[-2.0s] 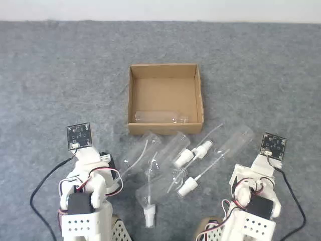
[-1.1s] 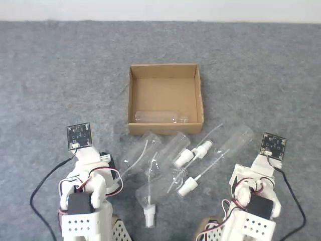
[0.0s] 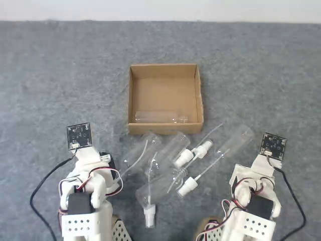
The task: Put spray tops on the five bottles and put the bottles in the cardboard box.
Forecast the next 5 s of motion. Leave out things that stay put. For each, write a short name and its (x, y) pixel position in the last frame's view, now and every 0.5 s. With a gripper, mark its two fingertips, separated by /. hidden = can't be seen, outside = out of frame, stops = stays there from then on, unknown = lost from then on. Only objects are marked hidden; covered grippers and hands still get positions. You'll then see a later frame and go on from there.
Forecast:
right gripper: (251, 169)/(257, 171) (251, 169)/(257, 171) (249, 168)/(256, 170) (248, 168)/(254, 169) (247, 163)/(257, 162) (248, 152)/(265, 146) (246, 149)/(277, 136) (244, 155)/(274, 137) (240, 158)/(264, 134) (234, 158)/(247, 132) (230, 154)/(240, 129)

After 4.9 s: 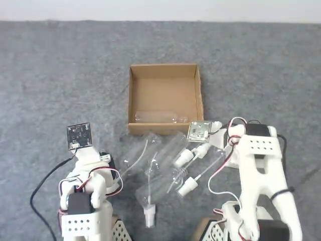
clear plastic bottle: (235, 142) (234, 140) (233, 140) (229, 141) (227, 143) hidden hidden hidden hidden hidden hidden
right gripper: (231, 155)/(241, 130) (229, 152)/(239, 128) (226, 151)/(240, 128) (225, 153)/(236, 130) (224, 155)/(235, 133) (224, 157)/(239, 136) (225, 159)/(242, 140) (227, 159)/(243, 140) (229, 159)/(244, 141) (236, 160)/(248, 141) (243, 161)/(256, 143)

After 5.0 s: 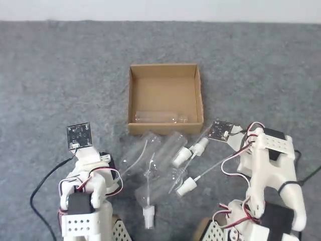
right gripper: (243, 161)/(256, 143) (248, 164)/(262, 146) (254, 166)/(269, 149) (256, 163)/(275, 151) (242, 154)/(265, 143) (229, 153)/(253, 142) (225, 151)/(250, 140) (225, 151)/(250, 140) (224, 153)/(249, 142) (223, 156)/(248, 145) (223, 158)/(247, 147)

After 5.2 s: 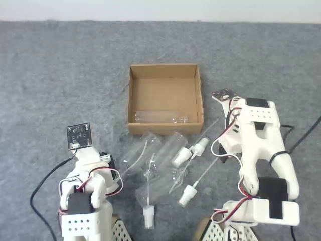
clear plastic bottle: hidden hidden (244, 150) (240, 143) (237, 135) (229, 129) (218, 124) (217, 122) (237, 122) (257, 122) (262, 123)
left gripper: (96, 154)/(103, 152) (96, 154)/(103, 152) (96, 154)/(103, 152) (96, 154)/(103, 152) (96, 154)/(103, 152) (96, 154)/(103, 152) (96, 154)/(103, 152) (96, 154)/(103, 152) (96, 154)/(103, 152) (98, 147)/(105, 146) (102, 130)/(109, 130)
right gripper: (223, 162)/(248, 151) (227, 161)/(251, 151) (225, 152)/(251, 143) (223, 144)/(250, 136) (221, 135)/(248, 128) (213, 127)/(240, 120) (201, 120)/(228, 113) (201, 116)/(227, 111) (223, 111)/(248, 113) (245, 108)/(269, 117) (252, 108)/(276, 118)

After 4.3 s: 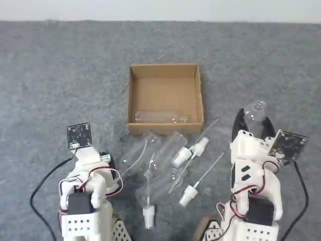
clear plastic bottle: (254, 122) (260, 122) (266, 123) (269, 123) (272, 123) (294, 131) (311, 145) (311, 147) stops
left gripper: (96, 154)/(103, 152) (101, 137)/(107, 136) (105, 120)/(112, 121) (121, 108)/(128, 110) (157, 106)/(164, 110) (189, 116)/(196, 121) (198, 130)/(206, 136) (197, 140)/(206, 148) (196, 144)/(206, 153) stops
right gripper: (242, 108)/(267, 116) (249, 108)/(273, 117) (256, 108)/(280, 118) (261, 107)/(284, 119) (264, 108)/(287, 120) (288, 116)/(306, 131) (309, 128)/(320, 147) (308, 132)/(320, 151) stops

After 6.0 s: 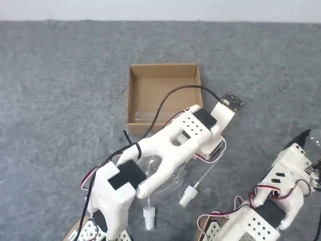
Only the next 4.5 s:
clear plastic bottle: (312, 145) (312, 145) (312, 145) (311, 143) (308, 140) (306, 137) (277, 127) (256, 122) (240, 120) (239, 124)
white spray top with tube: (194, 156) (191, 157) (191, 156) (192, 155) (192, 154) (192, 154) (192, 128) (191, 103) (189, 92) (172, 80)
clear plastic bottle: (161, 188) (161, 188) (162, 188) (161, 188) (159, 188) (156, 188) (143, 186) (138, 188) (144, 193) (143, 193)
left gripper: (192, 146)/(202, 155) (191, 148)/(199, 155) (190, 148)/(198, 154) (191, 147)/(198, 153) (191, 146)/(198, 152) (192, 145)/(199, 151) (191, 117)/(199, 122) (187, 99)/(197, 101) (185, 89)/(196, 89) (166, 77)/(180, 76)
right gripper: (310, 129)/(320, 149) (310, 129)/(320, 149) (310, 129)/(320, 149) (308, 127)/(320, 146) (304, 124)/(320, 141) (300, 120)/(320, 137) (269, 112)/(292, 124) (245, 108)/(269, 116) (227, 107)/(251, 111) (226, 113)/(250, 117)

